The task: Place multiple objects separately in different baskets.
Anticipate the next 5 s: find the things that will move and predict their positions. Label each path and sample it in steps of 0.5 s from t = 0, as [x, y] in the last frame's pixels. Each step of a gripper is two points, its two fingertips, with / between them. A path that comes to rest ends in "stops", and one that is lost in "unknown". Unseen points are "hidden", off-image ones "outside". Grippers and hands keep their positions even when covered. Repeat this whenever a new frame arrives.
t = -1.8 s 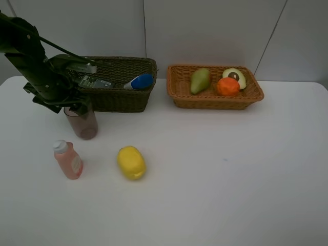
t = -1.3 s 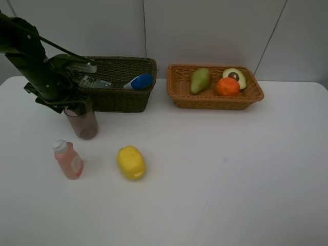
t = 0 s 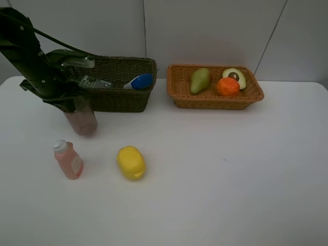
translucent brownish cup: [80, 116] [71, 105] [68, 75] [83, 53] [101, 59] [112, 67] [114, 71] [115, 73] [115, 75] stops
robot gripper: [68, 113]/[73, 112] [58, 97]/[63, 96] [54, 66]/[59, 65] [70, 48]/[75, 47] [90, 56]/[95, 55] [103, 64]/[107, 63] [105, 68]/[109, 68] [104, 68]/[111, 68] [102, 69]/[113, 69] [98, 67]/[115, 70] [89, 66]/[111, 73]

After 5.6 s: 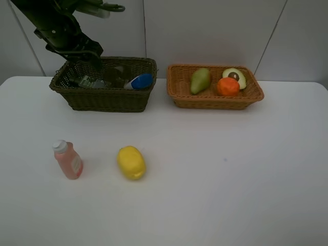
robot gripper: [74, 64]/[98, 71] [86, 79]/[113, 90] [99, 95]/[128, 110] [118, 129]/[153, 128] [118, 134]/[155, 130] [114, 135]/[151, 131] [113, 155]/[148, 150] [115, 162]/[149, 156] [115, 165]/[148, 160] [116, 166]/[148, 161] [116, 166]/[144, 162]

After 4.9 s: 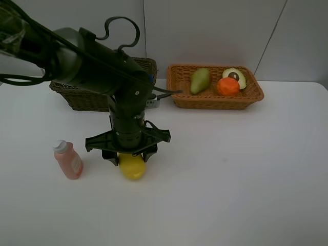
yellow lemon: [132, 163] [127, 166] [127, 165] [128, 151] [137, 111] [133, 62] [82, 33] [88, 47] [90, 57] [107, 52] [130, 49]
robot gripper: [117, 166]/[145, 162] [112, 168]/[141, 165] [112, 167]/[141, 164] [113, 152]/[143, 150] [120, 112]/[152, 112] [118, 63]/[148, 60] [66, 31]/[97, 37] [75, 44]/[101, 50] [78, 54]/[101, 60] [95, 48]/[118, 54] [119, 45]/[141, 50]

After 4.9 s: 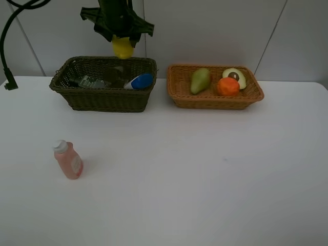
yellow lemon: [122, 46] [156, 58] [189, 69] [211, 78] [210, 80] [206, 87] stops
robot gripper: [110, 42]/[134, 47] [146, 55]/[166, 60] [181, 68]/[197, 72] [204, 79]/[218, 82] [203, 79]/[219, 82] [197, 77]/[221, 82] [194, 71]/[218, 78] [188, 64]/[212, 74] [169, 56]/[197, 69] [149, 49]/[182, 64] [124, 50]/[162, 67]

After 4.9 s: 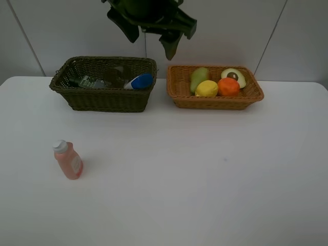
pink bottle with white cap: [68, 160] [68, 160] [68, 160] [68, 160] [68, 160] [68, 160] [69, 160] [73, 160] [73, 160] [71, 155] [69, 120]
robot gripper: [133, 43]/[170, 60] [75, 89]/[119, 102] [37, 130]/[85, 136] [35, 152]/[81, 151] [44, 158]/[85, 156] [51, 161]/[90, 159] [54, 162]/[88, 160] [61, 163]/[81, 162] [63, 163]/[79, 162] [60, 158]/[78, 157] [58, 121]/[76, 121]

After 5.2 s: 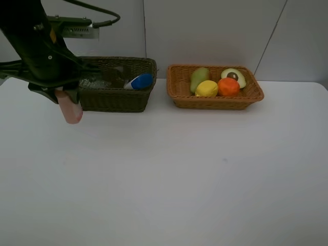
pink bottle with white cap: [68, 103] [69, 60] [85, 52] [99, 58] [96, 63] [100, 73] [105, 84] [107, 84] stops
robot gripper: [57, 104]/[76, 104] [58, 59]/[75, 61] [76, 52]/[90, 54] [90, 59]/[102, 60] [86, 62]/[99, 64] [79, 61]/[101, 64] [72, 60]/[104, 63] [66, 56]/[99, 58] [26, 49]/[63, 50] outside outside

